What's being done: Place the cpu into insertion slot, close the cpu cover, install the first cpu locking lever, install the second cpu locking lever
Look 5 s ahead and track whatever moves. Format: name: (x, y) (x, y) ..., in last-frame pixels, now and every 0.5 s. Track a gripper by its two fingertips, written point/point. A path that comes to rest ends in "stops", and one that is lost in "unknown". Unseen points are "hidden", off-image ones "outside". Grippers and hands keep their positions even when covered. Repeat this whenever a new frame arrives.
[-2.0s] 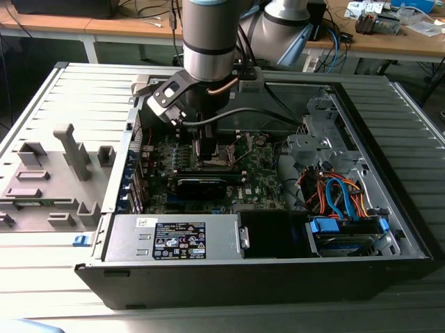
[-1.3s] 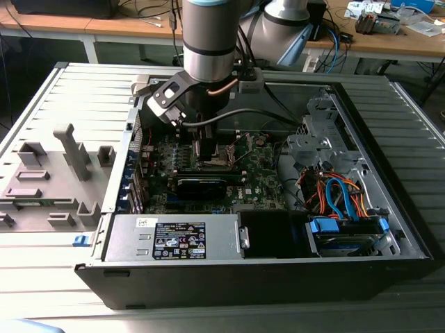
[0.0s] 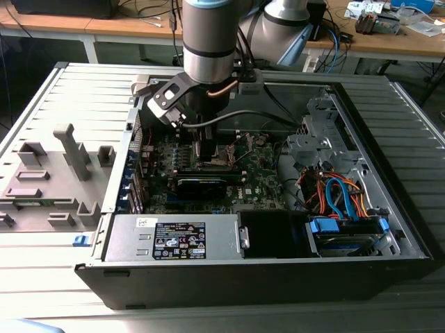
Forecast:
gripper: (206, 160)/(204, 144) (206, 161)/(204, 144) (206, 162)/(205, 146) (206, 163)/(205, 147) (206, 164)/(205, 148) (206, 165)/(205, 149) (206, 166)/(205, 150) stops

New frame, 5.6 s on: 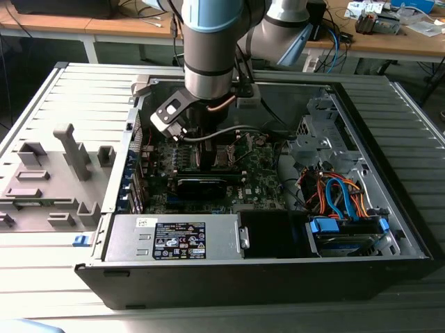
square silver CPU: (206, 163) (207, 163) (209, 163) (210, 163) (212, 163) (216, 162) (217, 162) (217, 161) (217, 158) (216, 155) (216, 154)
gripper: (206, 169)/(204, 154) (206, 169)/(205, 154) (209, 169)/(207, 154) (210, 169)/(208, 154) (212, 169)/(211, 153) (216, 169)/(214, 153) (217, 168)/(215, 153) (217, 166)/(215, 151) (217, 165)/(215, 149) (217, 160)/(215, 146) (217, 160)/(215, 146)

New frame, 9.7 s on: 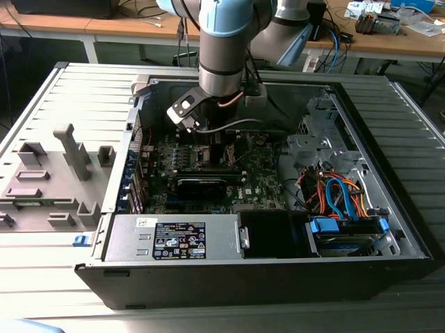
gripper: (215, 162)/(214, 146) (215, 160)/(214, 144) (215, 158)/(215, 147) (215, 154)/(215, 153) (216, 151)/(216, 151) (216, 148)/(216, 148) (216, 147)/(216, 147) (216, 147)/(216, 147) (217, 148)/(217, 148) (222, 149)/(222, 149) (224, 146)/(224, 146)

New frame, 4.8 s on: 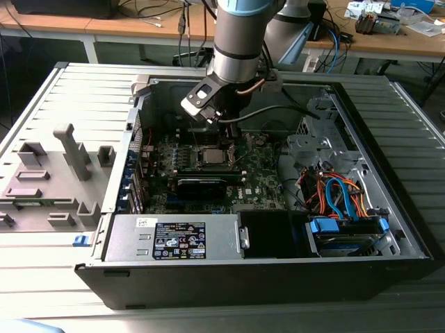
metal CPU cover: (241, 148) (241, 148) (241, 148) (241, 148) (241, 148) (241, 148) (241, 148) (240, 148) (238, 147) (228, 151) (215, 156)
gripper: (224, 148)/(224, 148) (227, 143)/(227, 143) (236, 143)/(236, 142) (242, 142)/(242, 142) (251, 142)/(251, 142) (258, 142)/(258, 142) (259, 143)/(259, 143) (259, 144)/(259, 144) (254, 143)/(254, 143) (242, 143)/(242, 143) (233, 143)/(233, 143)

